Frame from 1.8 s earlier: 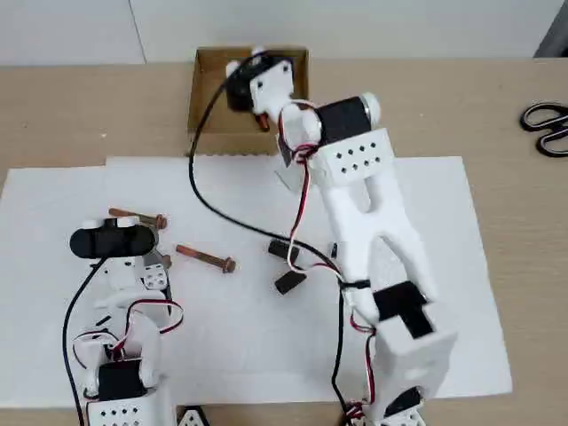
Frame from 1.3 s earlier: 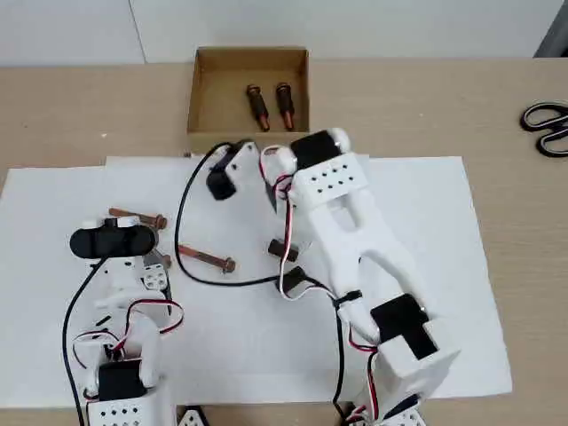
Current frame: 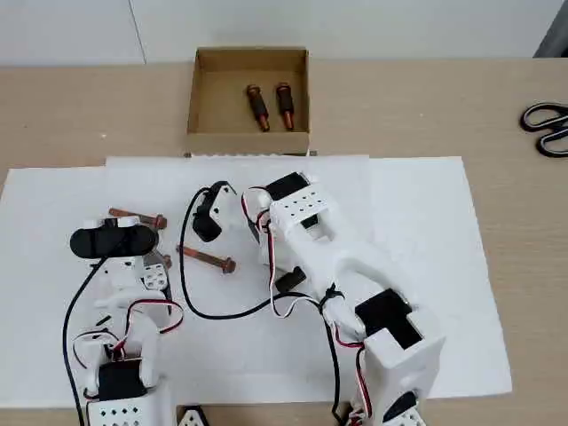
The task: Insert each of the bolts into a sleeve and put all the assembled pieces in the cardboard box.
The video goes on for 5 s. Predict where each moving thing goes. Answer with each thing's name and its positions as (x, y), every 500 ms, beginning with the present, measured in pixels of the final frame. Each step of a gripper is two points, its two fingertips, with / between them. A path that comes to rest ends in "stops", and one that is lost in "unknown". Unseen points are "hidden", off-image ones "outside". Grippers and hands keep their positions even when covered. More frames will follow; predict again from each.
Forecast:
black sleeve: hidden hidden (342, 252) (363, 247) (385, 242) (392, 254) (391, 264) stops
left gripper: (147, 230)/(154, 230) (148, 230)/(154, 230) (149, 230)/(155, 230) (142, 211)/(148, 212) (134, 193)/(141, 195) (146, 202)/(152, 214) (168, 218)/(170, 240) (189, 228)/(186, 257) (205, 248)/(201, 279) (206, 245)/(201, 270) (208, 245)/(204, 269)
right gripper: (277, 261)/(289, 239) (299, 257)/(309, 239) (333, 252)/(343, 236) (356, 249)/(365, 233) (379, 247)/(387, 231) (387, 259)/(395, 243) (387, 268)/(395, 252) stops

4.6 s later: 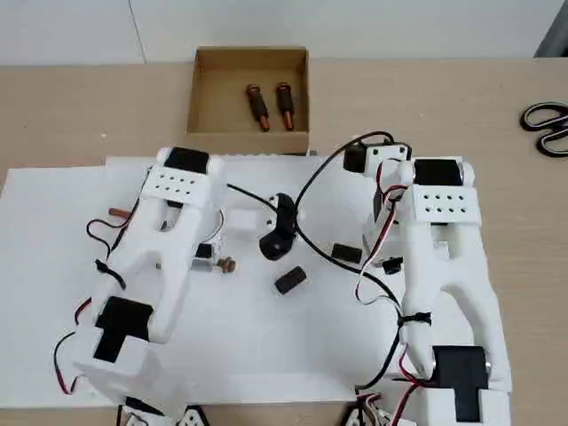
black sleeve: (391, 265) (391, 265) (391, 265) (391, 265) (391, 265) hidden hidden hidden (335, 259) hidden (276, 279)
rusty bolt: (207, 258) (207, 258) (207, 258) (207, 258) (208, 257) hidden (207, 233) (217, 235) (222, 233) (217, 225) (232, 230)
left gripper: (206, 245)/(201, 268) (209, 245)/(205, 269) (212, 241)/(208, 263) (214, 245)/(211, 263) (215, 249)/(213, 263) (215, 226)/(220, 237) (208, 212)/(219, 218) (212, 220)/(225, 221) (214, 222)/(227, 219) (204, 217)/(219, 210) (218, 222)/(233, 213)
right gripper: (387, 270)/(395, 254) (387, 270)/(395, 254) (387, 270)/(395, 254) (387, 270)/(395, 254) (387, 270)/(395, 254) (385, 267)/(396, 252) (378, 270)/(394, 260) (350, 269)/(368, 260) (307, 270)/(325, 260) (275, 281)/(291, 269) (269, 285)/(284, 273)

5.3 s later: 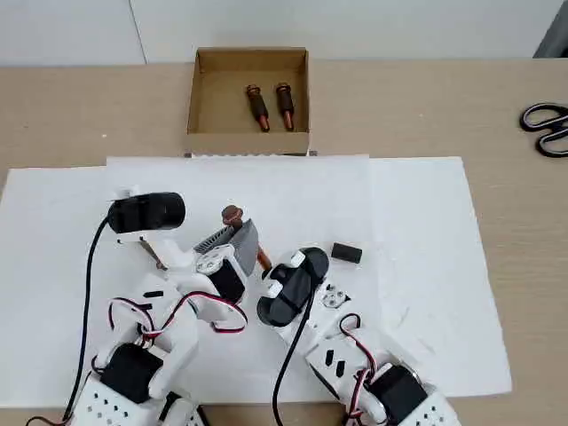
black sleeve: (275, 280) (275, 280) hidden (273, 275) hidden hidden hidden (303, 248) hidden hidden hidden
rusty bolt: (248, 239) (253, 244) (261, 265) (268, 271) (280, 274) (291, 268) (298, 260) (305, 248) hidden hidden hidden
left gripper: (233, 228)/(249, 220) (240, 236)/(257, 229) (246, 257)/(266, 250) (252, 264)/(272, 259) (248, 268)/(285, 269) (226, 245)/(269, 250) (192, 233)/(201, 233) (183, 231)/(190, 232) (186, 237)/(193, 238) stops
right gripper: (268, 286)/(283, 273) (268, 286)/(283, 273) (267, 285)/(282, 273) (267, 283)/(282, 271) (272, 281)/(287, 269) (282, 274)/(298, 262) (288, 265)/(304, 254) (292, 234)/(310, 225) (284, 149)/(302, 142) (270, 109)/(288, 103) (260, 106)/(286, 100)

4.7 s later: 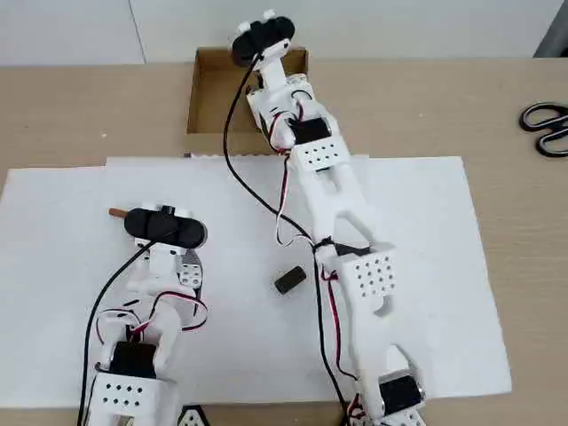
black sleeve: hidden hidden hidden hidden (346, 253) hidden hidden hidden hidden hidden (366, 249)
bolt with black sleeve: (256, 107) (247, 108) (240, 109) stops
left gripper: (186, 238)/(193, 239) (186, 238)/(193, 239) (180, 237)/(187, 238) (165, 235)/(172, 235) (154, 233)/(161, 233) stops
right gripper: (267, 106)/(285, 100) (256, 106)/(288, 99) (273, 112)/(300, 105) (300, 172)/(322, 159) (326, 227)/(341, 208) (343, 263)/(352, 237) (343, 266)/(351, 241) (344, 264)/(350, 243) (346, 261)/(351, 244) (352, 258)/(358, 241) (358, 255)/(365, 239)

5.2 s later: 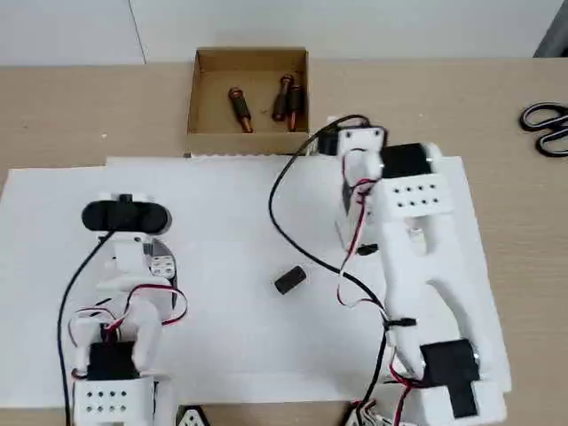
black sleeve: (366, 249) (398, 266) (430, 282) (456, 294) (455, 292) (455, 292) (455, 292) (455, 292) (455, 292) (455, 292) hidden
left gripper: (152, 232)/(159, 232) (142, 222)/(148, 229) (133, 213)/(138, 227) (127, 208)/(131, 231) (139, 208)/(141, 233) (144, 205)/(146, 227) (147, 209)/(148, 227) (148, 208)/(150, 225) (151, 207)/(153, 222) (152, 208)/(154, 222) (148, 204)/(154, 213)
right gripper: (360, 254)/(368, 238) (392, 270)/(401, 255) (424, 287)/(434, 271) (451, 298)/(461, 283) (450, 297)/(461, 282) (450, 297)/(461, 282) (450, 297)/(461, 282) (450, 297)/(461, 282) (450, 297)/(461, 282) (447, 294)/(459, 280) (435, 280)/(449, 269)

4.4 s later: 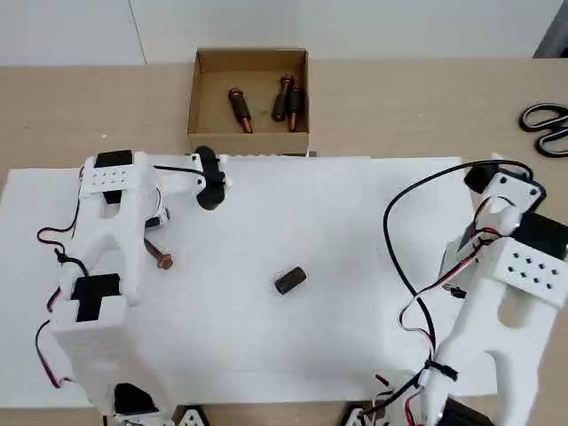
black sleeve: (455, 292) hidden hidden hidden hidden (270, 269) (264, 270) (258, 271) (255, 273) hidden hidden
rusty bolt: (143, 213) (143, 213) (142, 213) (142, 213) (177, 233) (204, 238) (214, 241) (224, 244) (237, 253) (249, 271) (253, 273)
left gripper: (153, 209)/(154, 224) (149, 204)/(154, 214) (146, 200)/(154, 205) (142, 196)/(154, 196) (158, 221)/(174, 214) (184, 228)/(201, 218) (194, 230)/(210, 220) (204, 232)/(220, 222) (218, 241)/(235, 233) (230, 261)/(248, 256) (232, 264)/(251, 264)
right gripper: (450, 297)/(461, 282) (438, 283)/(451, 271) (425, 268)/(441, 260) (413, 253)/(431, 249) (329, 251)/(347, 242) (263, 276)/(278, 263) (257, 277)/(272, 264) (251, 278)/(266, 264) (249, 281)/(263, 267) stops

